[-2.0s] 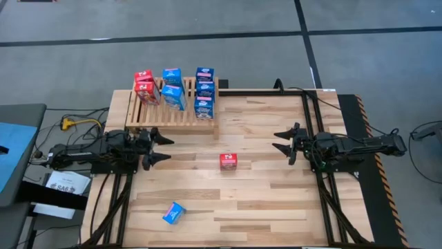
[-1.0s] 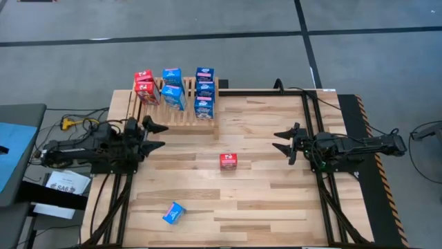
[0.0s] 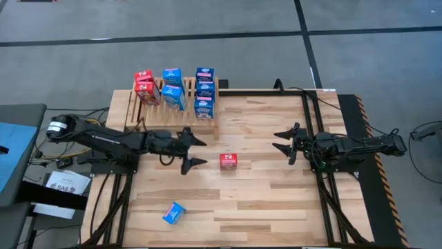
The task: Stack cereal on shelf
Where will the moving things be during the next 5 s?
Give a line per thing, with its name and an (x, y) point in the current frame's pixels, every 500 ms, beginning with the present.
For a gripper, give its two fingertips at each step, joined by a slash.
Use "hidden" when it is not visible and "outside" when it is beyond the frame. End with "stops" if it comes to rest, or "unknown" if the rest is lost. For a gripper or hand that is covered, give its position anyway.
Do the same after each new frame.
red cereal box: (229, 162) (229, 162) (229, 162) (229, 162) (229, 162) (229, 163) (223, 165) (195, 151) (172, 130) (158, 120) (152, 117)
robot's left gripper: (207, 144)/(208, 160) (216, 149)/(217, 164) (225, 152)/(226, 167) (224, 151)/(226, 166) (224, 154)/(226, 163) (225, 156)/(226, 164) (219, 157)/(219, 165) (190, 143)/(190, 152) (158, 121)/(159, 130) (143, 112)/(146, 121) (130, 104)/(133, 113)

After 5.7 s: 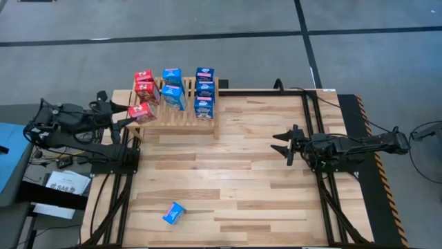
robot's left gripper: (134, 107)/(138, 117) (136, 106)/(140, 115) (134, 105)/(139, 114) (136, 109)/(141, 117) (140, 106)/(145, 115) (138, 109)/(143, 117) (140, 107)/(145, 115) (138, 108)/(144, 115) (132, 101)/(142, 112) (130, 97)/(141, 108) (126, 106)/(135, 115)

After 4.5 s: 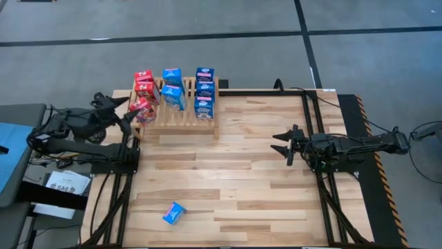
robot's left gripper: (130, 97)/(141, 108) (126, 106)/(135, 115) (131, 109)/(141, 118) (130, 106)/(142, 113) (133, 102)/(146, 108) (131, 98)/(143, 105) (129, 107)/(141, 112) (133, 105)/(146, 109) (137, 101)/(151, 105) (133, 98)/(146, 101) (148, 108)/(159, 114)

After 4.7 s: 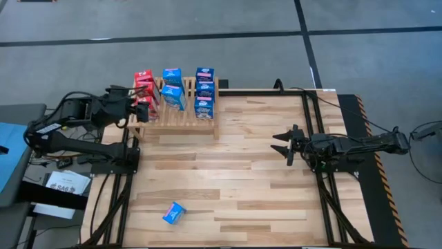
robot's left gripper: (138, 98)/(150, 102) (146, 112)/(159, 118) (147, 118)/(160, 124) (146, 116)/(159, 122) (143, 114)/(156, 120) (146, 115)/(159, 122) (160, 127)/(171, 134) (172, 152)/(182, 160) (183, 180)/(193, 187) (175, 184)/(186, 192) (173, 201)/(186, 209)

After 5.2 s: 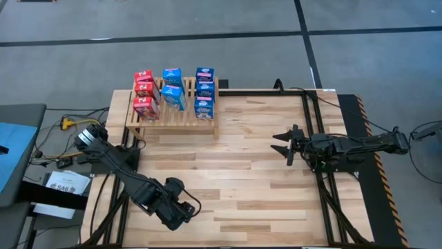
light blue cereal box: hidden hidden hidden hidden (171, 187) (172, 152) (173, 120) (172, 111) stops
robot's left gripper: (174, 202)/(187, 209) (172, 203)/(185, 210) (170, 203)/(182, 209) (172, 203)/(179, 207) (172, 185)/(178, 191) (173, 144)/(176, 152) (175, 110)/(176, 117) (176, 102)/(177, 110) (176, 102)/(177, 110) (175, 98)/(177, 111) (176, 93)/(178, 107)

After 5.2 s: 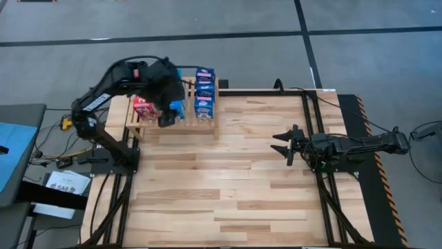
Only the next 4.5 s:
robot's left gripper: (177, 99)/(179, 113) (174, 121)/(173, 136) (171, 138)/(169, 152) (170, 146)/(167, 159) (173, 149)/(170, 162) (174, 141)/(174, 155) stops

